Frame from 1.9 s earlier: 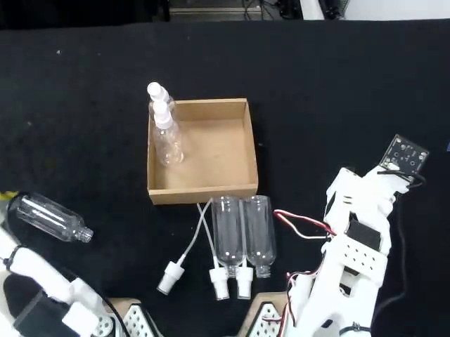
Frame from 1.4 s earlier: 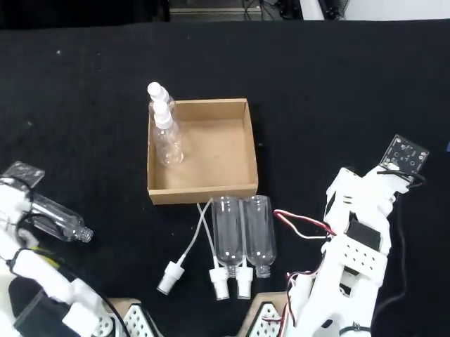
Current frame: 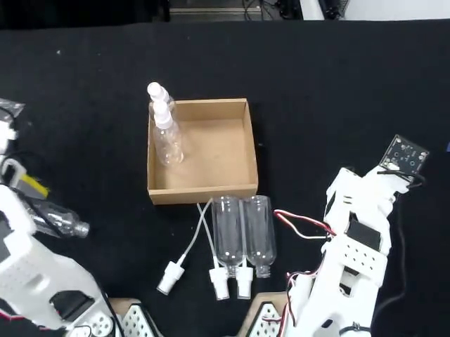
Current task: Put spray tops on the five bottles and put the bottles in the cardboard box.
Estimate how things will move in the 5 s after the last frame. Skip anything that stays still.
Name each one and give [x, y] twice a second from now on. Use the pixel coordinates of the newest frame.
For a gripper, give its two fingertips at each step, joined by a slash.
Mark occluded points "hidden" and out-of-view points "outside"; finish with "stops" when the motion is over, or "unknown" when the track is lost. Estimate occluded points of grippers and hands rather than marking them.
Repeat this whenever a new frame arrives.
clear plastic bottle: [49, 217] [53, 230] [60, 234] [58, 229] [58, 229] [37, 229] [4, 232] [4, 235] [5, 234] [6, 236] [7, 238]
left gripper: [22, 197]/[49, 194] [0, 227]/[19, 220] [2, 244]/[20, 237] [22, 232]/[43, 240] [48, 217]/[69, 244] [49, 218]/[68, 243] outside outside [0, 229]/[15, 250] [1, 231]/[21, 252] [2, 232]/[27, 253]

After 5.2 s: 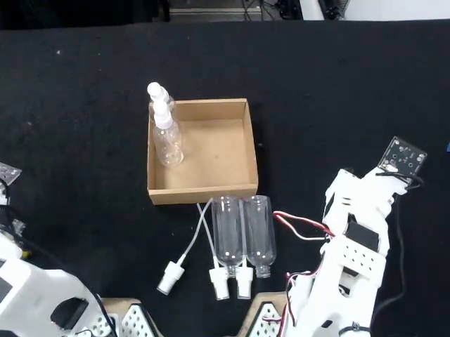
clear plastic bottle: [7, 239] [29, 234] [65, 229] [75, 221] [70, 208] [58, 190] [50, 188] [18, 203] [9, 219] [7, 222] [6, 222]
left gripper: [2, 233]/[30, 254] [21, 220]/[45, 238] [52, 204]/[83, 209] [54, 196]/[85, 192] [45, 187]/[76, 179] [34, 169]/[66, 159] [26, 168]/[58, 157] [5, 188]/[14, 173] outside outside outside
right gripper: [349, 169]/[366, 173] [349, 169]/[366, 173] [320, 174]/[338, 172] [251, 219]/[258, 207] [194, 263]/[194, 242] [176, 279]/[172, 256] [171, 280]/[170, 257] [172, 279]/[171, 256] [173, 279]/[173, 257] [173, 279]/[172, 258] [174, 279]/[170, 259]

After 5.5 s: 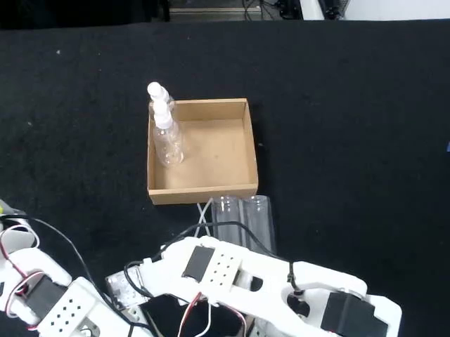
clear plastic bottle: [4, 222] [4, 222] [4, 222] [4, 222] [4, 222] [5, 221] [25, 200] [36, 192] [40, 190] [42, 190] [50, 186]
white spray top with tube: [179, 262] [179, 262] [184, 258] [185, 239] [190, 216] [267, 176] hidden [390, 228] [378, 226] [364, 223] [370, 218]
left gripper: outside outside outside outside outside outside [0, 188]/[25, 166] [9, 187]/[35, 163] [14, 186]/[40, 162] [16, 185]/[42, 161] [24, 180]/[51, 158]
right gripper: [174, 279]/[168, 260] [177, 277]/[167, 265] [178, 272]/[169, 260] [174, 252]/[170, 236] [176, 224]/[182, 207] [254, 178]/[266, 163] [350, 179]/[364, 180] [371, 191]/[386, 192] [363, 204]/[377, 198] [353, 211]/[366, 201] [358, 205]/[372, 196]

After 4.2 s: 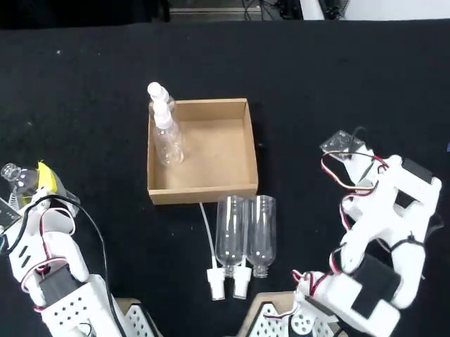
clear plastic bottle: [41, 190] [42, 190] [56, 184] [73, 179] [72, 170] [68, 156] [99, 146] [117, 145] [122, 143] [124, 143] [158, 150]
white spray top with tube: [369, 225] [361, 222] [375, 215] [380, 197] [331, 139] [271, 85] [268, 59] [248, 43] [207, 41] [210, 39] [208, 46]
left gripper: [15, 185]/[41, 161] [16, 184]/[42, 161] [29, 177]/[58, 156] [47, 170]/[78, 151] [46, 161]/[77, 142] [42, 145]/[76, 129] [78, 127]/[118, 123] [100, 124]/[139, 124] [106, 122]/[145, 124] [108, 122]/[147, 124] [145, 124]/[183, 133]
right gripper: [357, 209]/[371, 200] [350, 212]/[364, 201] [362, 200]/[378, 193] [366, 176]/[384, 173] [317, 127]/[341, 125] [256, 82]/[287, 79] [251, 45]/[287, 49] [229, 25]/[269, 29] [187, 25]/[227, 26] [190, 28]/[231, 27] [188, 34]/[231, 34]

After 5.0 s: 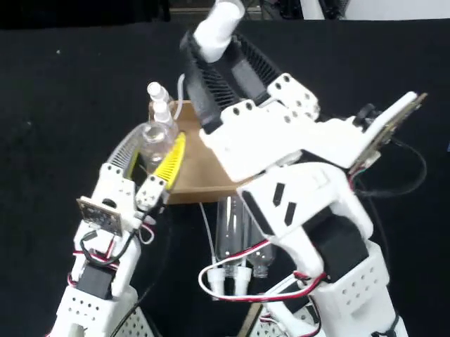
clear plastic bottle: [158, 150] [163, 151] [164, 152] [164, 152] [164, 152] [164, 152] [164, 152] [164, 152] [127, 143] [82, 132] [91, 135]
white spray top with tube: [208, 46] [193, 56] [178, 52] [155, 70] [153, 79] hidden [161, 132] [161, 132] [119, 126] [67, 119] [75, 116]
left gripper: [145, 124]/[183, 133] [151, 125]/[188, 137] [153, 126]/[188, 138] [153, 126]/[189, 137] [153, 126]/[189, 137] [153, 126]/[190, 136] [152, 126]/[190, 136] [152, 126]/[191, 136] [107, 122]/[150, 122] [51, 117]/[99, 106] [61, 120]/[106, 108]
right gripper: [188, 34]/[231, 34] [174, 45]/[215, 42] [157, 41]/[195, 36] [133, 67]/[167, 53] [132, 72]/[165, 62] [134, 93]/[165, 71] [250, 69]/[272, 61] [310, 111]/[332, 113] [315, 128]/[337, 132] [312, 135]/[332, 139] [311, 136]/[331, 140]

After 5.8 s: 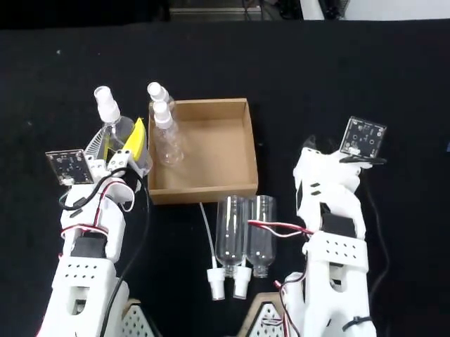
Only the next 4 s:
clear plastic bottle: [128, 146] [141, 149] [154, 152] [162, 155] [163, 157] [164, 159] [164, 159] [163, 157] [164, 161]
white spray top with tube: [110, 111] [124, 113] [137, 116] [146, 119] [149, 123] [150, 125] [150, 124] [148, 122] [152, 126]
left gripper: [103, 127]/[140, 118] [118, 128]/[154, 123] [133, 130]/[169, 127] [143, 132]/[178, 131] [146, 136]/[179, 136] [146, 137]/[179, 137] [147, 136]/[181, 136] [146, 133]/[181, 133] [147, 138]/[181, 139]

